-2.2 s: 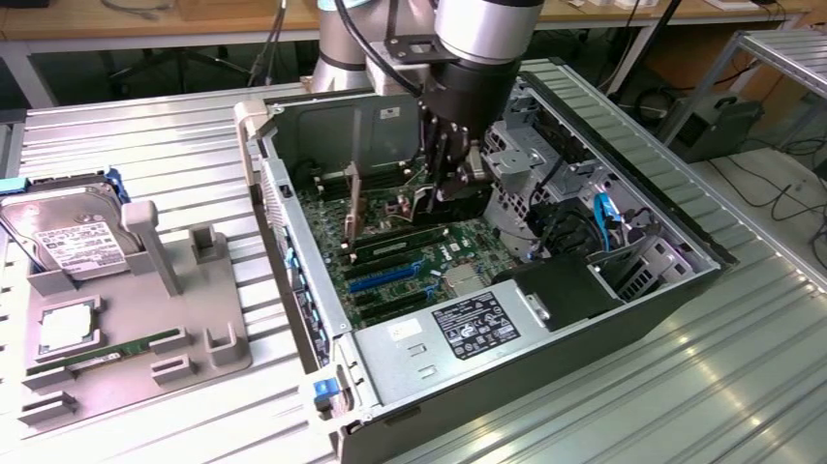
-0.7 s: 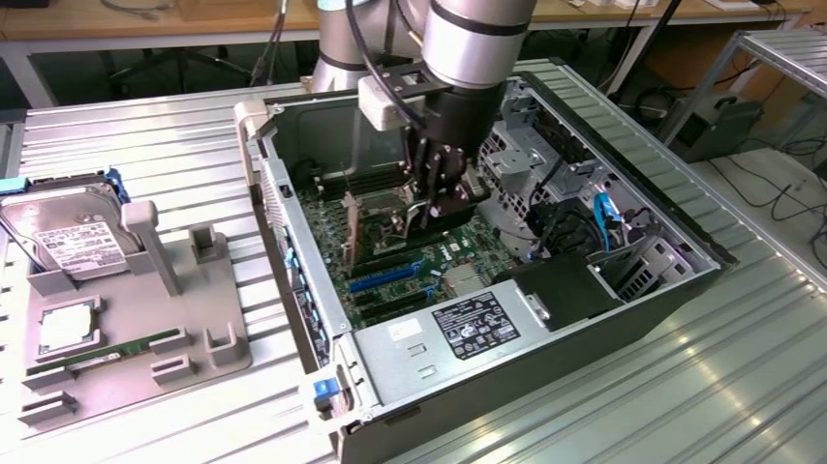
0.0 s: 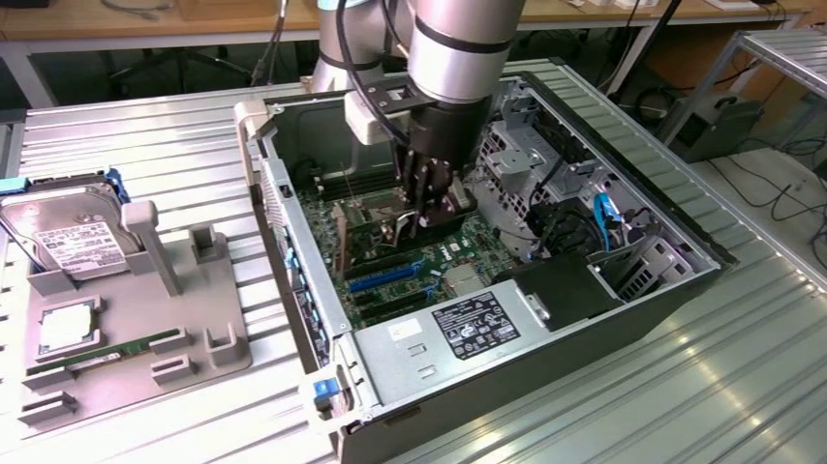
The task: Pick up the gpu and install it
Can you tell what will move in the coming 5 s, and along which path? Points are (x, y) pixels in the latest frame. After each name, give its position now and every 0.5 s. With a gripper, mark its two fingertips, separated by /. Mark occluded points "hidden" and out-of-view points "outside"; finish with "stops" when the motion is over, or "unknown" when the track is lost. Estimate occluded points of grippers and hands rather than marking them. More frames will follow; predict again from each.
graphics card with metal bracket: (403, 237) (402, 238) (400, 240) (397, 244) (392, 247) (388, 251) (385, 254) (383, 256) stops
gripper: (477, 223)/(483, 233) (476, 225)/(482, 235) (474, 226)/(480, 236) (471, 228)/(476, 238) (464, 232)/(470, 243) (460, 236)/(466, 246) (458, 238)/(463, 249) (456, 240)/(461, 251) stops

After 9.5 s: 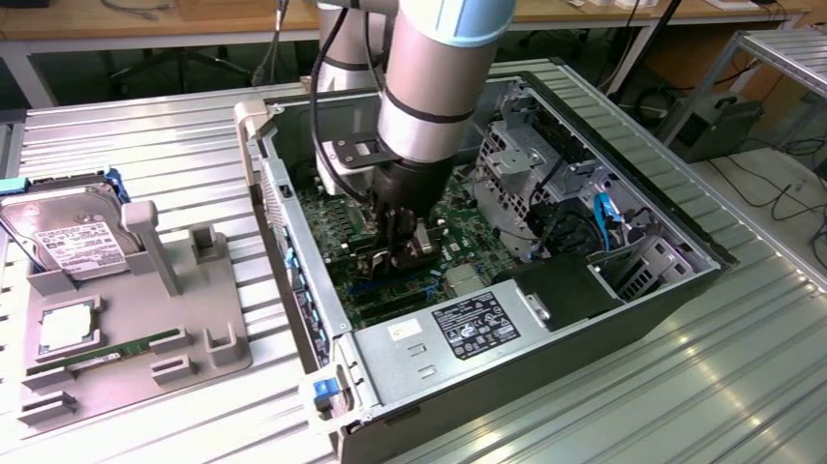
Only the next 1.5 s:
gripper: (447, 246)/(455, 266) (454, 241)/(454, 241) (441, 251)/(441, 251) (445, 235)/(445, 235)

